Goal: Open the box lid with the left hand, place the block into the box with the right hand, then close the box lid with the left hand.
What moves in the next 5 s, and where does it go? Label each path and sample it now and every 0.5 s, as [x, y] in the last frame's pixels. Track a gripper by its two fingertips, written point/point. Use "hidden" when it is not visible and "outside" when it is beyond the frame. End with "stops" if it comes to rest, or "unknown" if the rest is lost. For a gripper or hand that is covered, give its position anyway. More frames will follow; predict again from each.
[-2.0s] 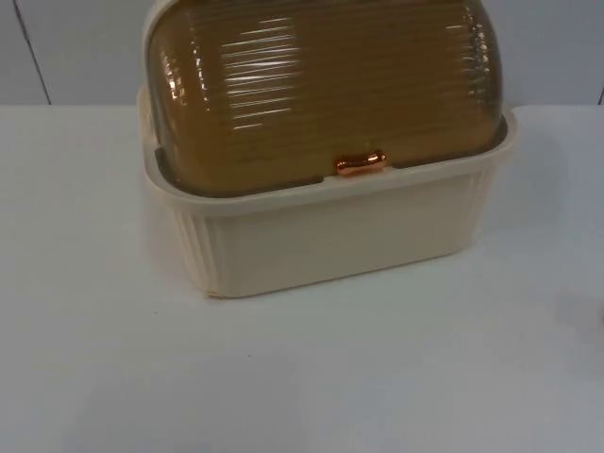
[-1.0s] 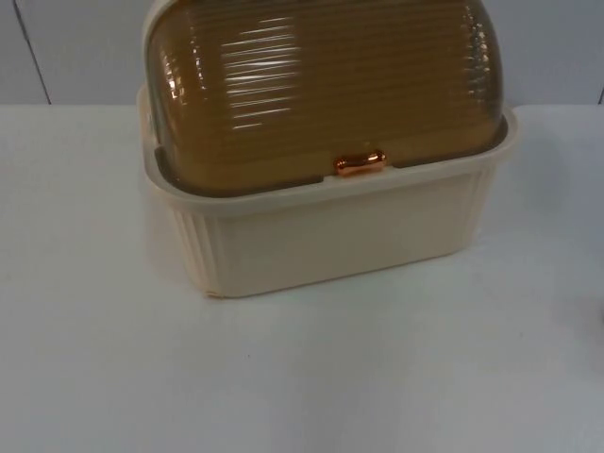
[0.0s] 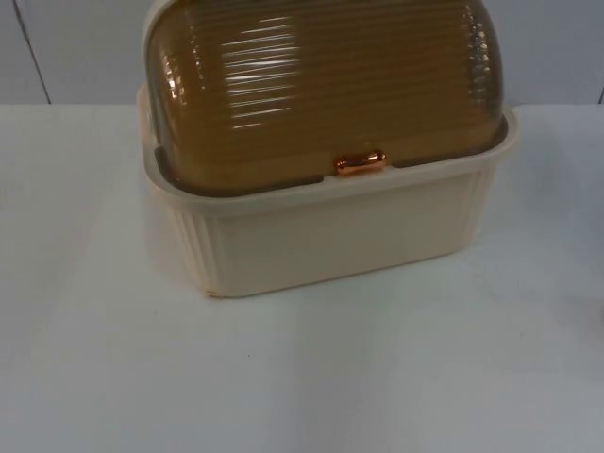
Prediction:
left gripper: outside [340, 57]/[297, 0] [396, 124]/[360, 9] [427, 203]/[400, 51] [438, 221]/[394, 74] [413, 217]/[381, 113] [387, 213]/[369, 151] [387, 187]/[378, 157] [364, 173]/[359, 147] [363, 175]/[359, 153] [357, 167]/[354, 146]

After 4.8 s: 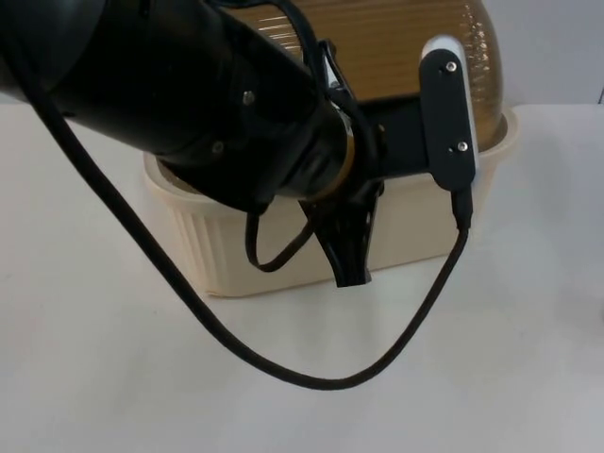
amber ribbed box lid: [325, 88] [325, 80] [324, 61] [320, 42] [317, 23] stops
left gripper: [361, 173]/[357, 151] [351, 159]/[349, 138] [363, 123]/[360, 102] [342, 64]/[337, 51] [321, 5]/[315, 0] outside outside outside outside outside outside

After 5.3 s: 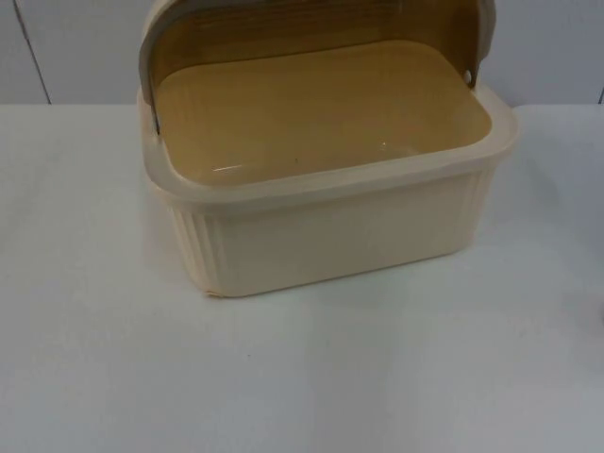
right gripper: outside outside outside outside [592, 295]/[602, 269] outside outside outside outside outside [443, 48]/[469, 10]

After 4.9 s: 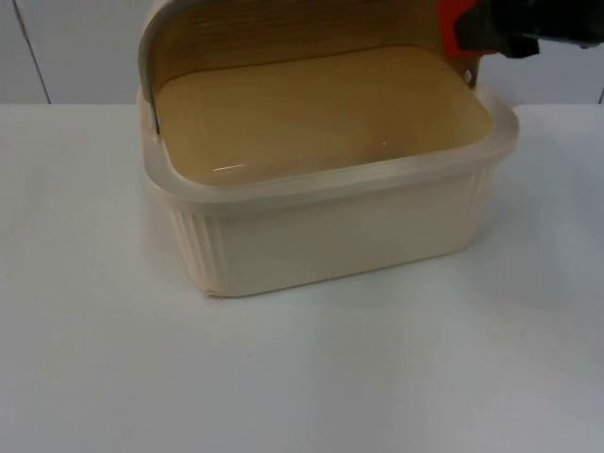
red block: [472, 23] [394, 68] [394, 80] hidden hidden hidden hidden hidden hidden hidden hidden
right gripper: [460, 36]/[486, 0] [377, 96]/[399, 49] [370, 113]/[393, 70] [372, 129]/[394, 73] [374, 145]/[395, 76] [453, 192]/[466, 119] outside outside outside outside outside

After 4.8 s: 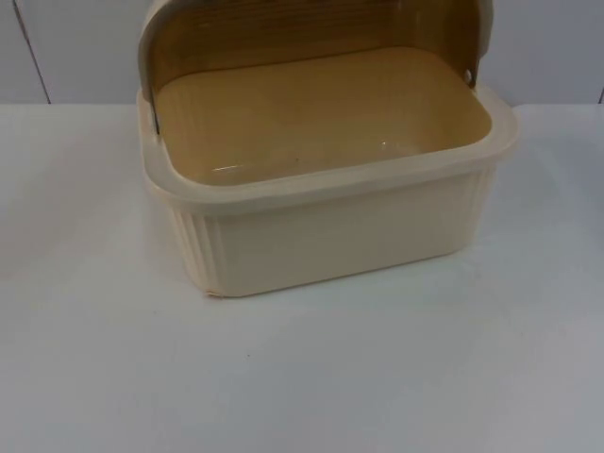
amber ribbed box lid: [315, 28] [315, 28] [315, 28] [315, 28] [315, 28] [317, 37] [320, 59] [323, 80] [325, 89] stops

